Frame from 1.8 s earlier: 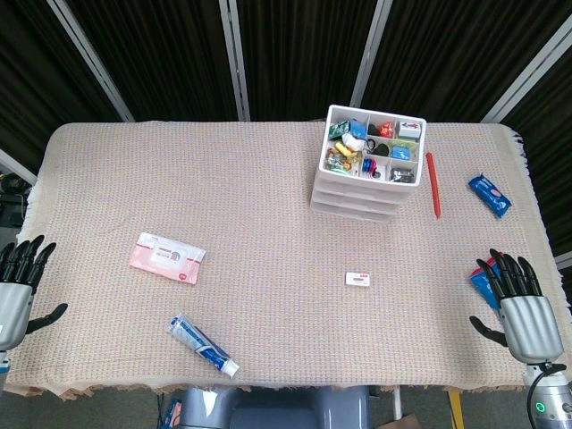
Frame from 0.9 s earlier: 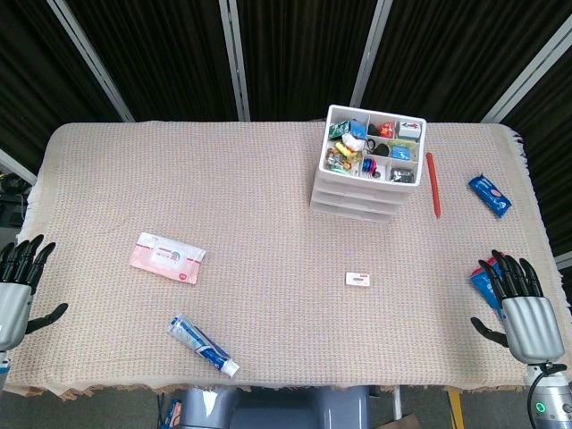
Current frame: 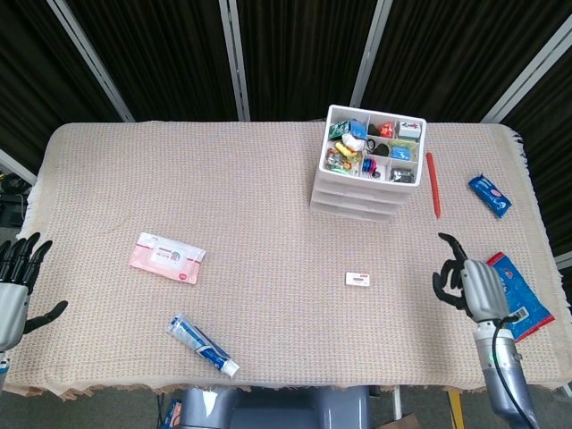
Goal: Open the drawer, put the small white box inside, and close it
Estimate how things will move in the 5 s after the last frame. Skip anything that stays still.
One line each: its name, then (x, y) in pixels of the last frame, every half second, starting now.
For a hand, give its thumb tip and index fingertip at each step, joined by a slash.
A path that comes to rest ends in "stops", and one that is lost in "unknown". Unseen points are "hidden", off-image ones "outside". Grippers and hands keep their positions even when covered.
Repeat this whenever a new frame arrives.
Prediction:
clear plastic drawer: (357, 193) (357, 193) (357, 193) (357, 193) (357, 193) (357, 193) (357, 192) (356, 191) (345, 198) stops
white drawer organizer: (367, 164) (367, 164) (367, 164) (367, 164) (367, 164) (367, 164) (367, 163) (365, 162) (355, 165) stops
right robot hand: (435, 274)/(440, 234) (391, 257)/(398, 228) (363, 245)/(368, 221) (344, 231)/(349, 213) (341, 220)/(346, 204) (341, 214)/(344, 202) (342, 212)/(342, 202) (341, 211)/(339, 202) (330, 221)/(328, 211) (327, 235)/(325, 223) (333, 237)/(335, 217)

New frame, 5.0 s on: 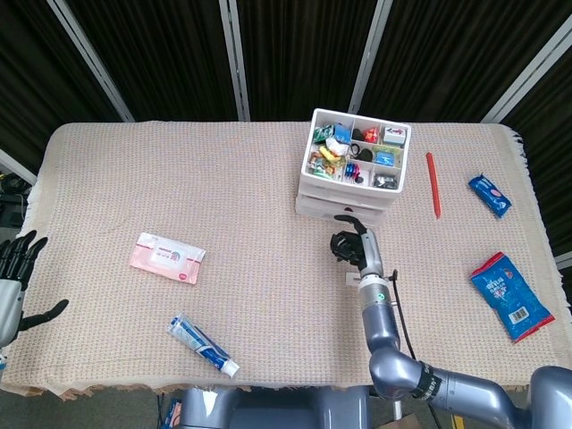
clear plastic drawer: (342, 202) (342, 202) (342, 202) (342, 203) (341, 207) (340, 217) (340, 227) stops
right robot hand: (333, 237)/(335, 217) (379, 234)/(382, 213) (372, 233)/(375, 212) (366, 232)/(368, 213) (362, 232)/(361, 223) (366, 240)/(364, 231) (367, 253)/(364, 245) (365, 265)/(369, 242) (364, 287)/(373, 248) (362, 307)/(367, 267) (360, 308)/(363, 275)

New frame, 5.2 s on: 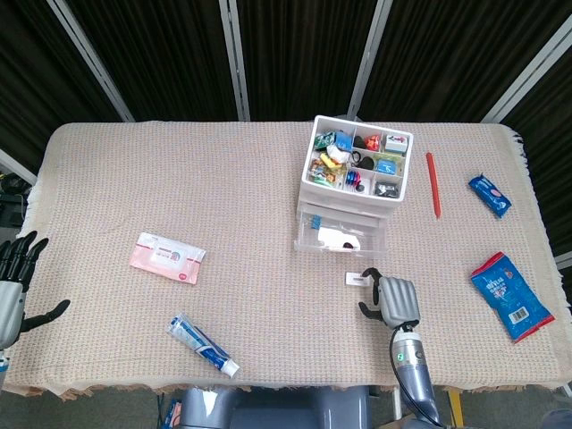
small white box: (357, 279) (357, 279) (357, 279) (357, 280) (355, 281) (368, 271) (368, 245) (353, 232) (340, 237) stops
right robot hand: (360, 304)/(363, 274) (358, 297)/(360, 272) (356, 294)/(358, 270) (358, 292)/(360, 271) (360, 290)/(361, 273) (372, 280)/(373, 262) (373, 256)/(374, 237) (368, 245)/(372, 217) (373, 256)/(373, 222) (389, 294)/(372, 258) (371, 288)/(359, 274)

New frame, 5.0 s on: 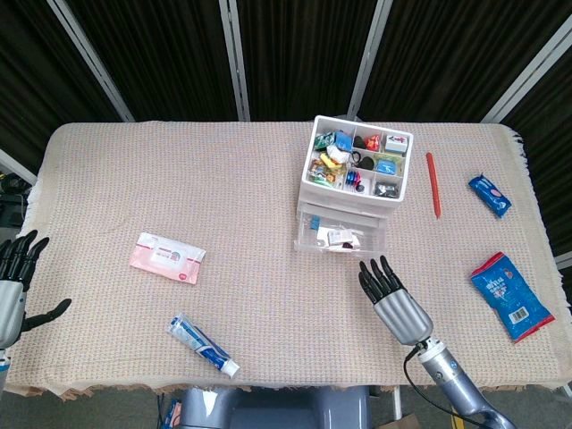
small white box: (340, 237) (340, 237) (340, 236) (340, 230) (340, 229) (339, 231) (337, 222) hidden hidden hidden hidden
clear plastic drawer: (341, 231) (341, 231) (341, 231) (341, 227) (341, 226) (341, 227) (338, 220) (343, 204) (345, 199) stops
right robot hand: (371, 288)/(359, 274) (357, 284)/(344, 272) (346, 278)/(334, 265) (343, 267)/(331, 255) (338, 264)/(326, 252) (328, 267)/(316, 256) (327, 254)/(317, 243) (345, 243)/(335, 229) (362, 242)/(352, 226) (378, 246)/(368, 228) (405, 256)/(394, 231)

